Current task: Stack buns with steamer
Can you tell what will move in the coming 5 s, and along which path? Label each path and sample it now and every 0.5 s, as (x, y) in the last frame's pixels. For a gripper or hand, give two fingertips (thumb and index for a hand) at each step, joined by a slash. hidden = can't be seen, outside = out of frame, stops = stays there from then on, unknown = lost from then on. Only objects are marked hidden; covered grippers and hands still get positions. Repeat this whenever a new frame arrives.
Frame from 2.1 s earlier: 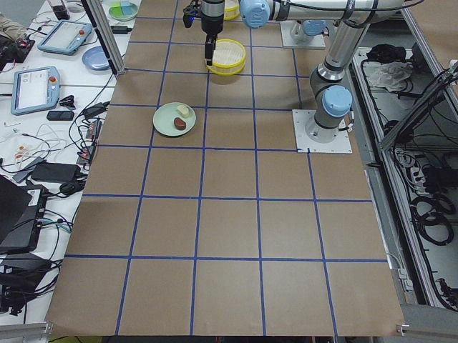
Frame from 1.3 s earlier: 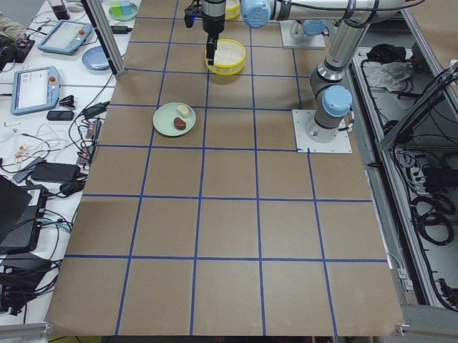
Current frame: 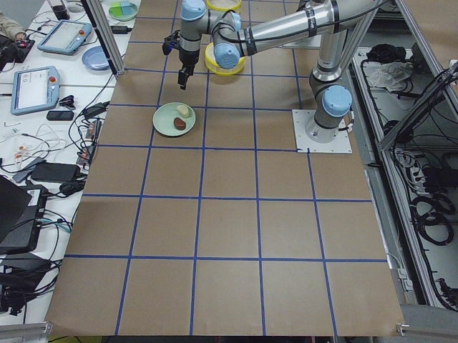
pale cream bun: (183, 111) (183, 111) (183, 111) (183, 111) (183, 110) (182, 103) (180, 97) (193, 72) (211, 53) (223, 53) (224, 56)
human hand: (24, 35)/(24, 39) (55, 8)/(65, 6) (58, 6)/(68, 3) (57, 6)/(67, 3) (54, 8)/(64, 5) (42, 21)/(46, 21) (29, 33)/(29, 36) (24, 38)/(23, 42) stops
robot's left gripper: (181, 91)/(189, 78) (174, 102)/(184, 91) (177, 110)/(186, 99) (179, 114)/(187, 105) (181, 113)/(182, 112) (179, 108)/(179, 108) (178, 99)/(178, 99) (193, 67)/(193, 66) (216, 50)/(216, 49) (228, 56)/(227, 55) (227, 59)/(226, 51)

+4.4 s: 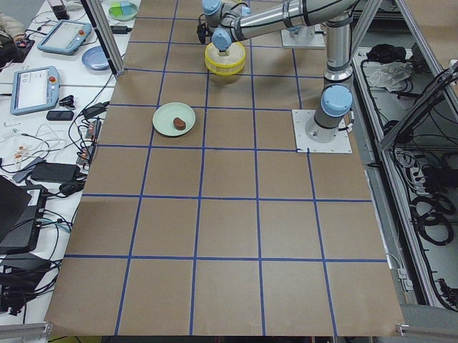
brown bun: (180, 124) (180, 124) (180, 124) (180, 124) (180, 124) (180, 124) (180, 124) (180, 124) (179, 121) (179, 111) (178, 100)
yellow steamer tier: hidden hidden (225, 1) (225, 7) (223, 19) (223, 33) (225, 42) (226, 45) stops
robot's left gripper: (227, 55)/(227, 54) (228, 59)/(227, 53) (224, 61)/(221, 47) (212, 66)/(209, 51) (194, 87)/(194, 73) (183, 105)/(190, 93) (177, 121)/(187, 110) (174, 126)/(184, 115) (176, 129)/(185, 120) (176, 124)/(178, 122) (175, 105)/(176, 103)
robot's right gripper: outside outside outside outside (223, 9)/(223, 9) (223, 29)/(223, 28) (225, 34)/(225, 33) (225, 36)/(225, 35) (226, 36)/(226, 35) (223, 35)/(223, 32) (216, 8)/outside

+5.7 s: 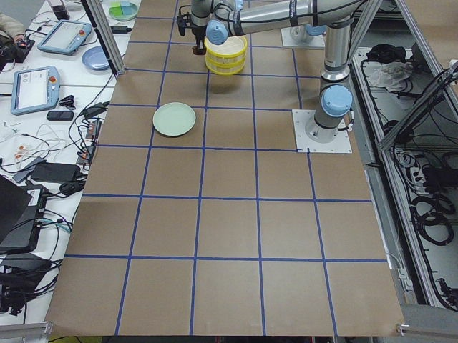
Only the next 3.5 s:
brown bun: (199, 50) (213, 45) (220, 45) (223, 48) stops
robot's left gripper: (198, 56)/(198, 55) (217, 45)/(217, 43) (223, 50)/(221, 44) (226, 53)/(219, 40) (220, 53)/(214, 39) (204, 62)/(200, 48) (203, 66)/(203, 53) (211, 61)/(211, 47)

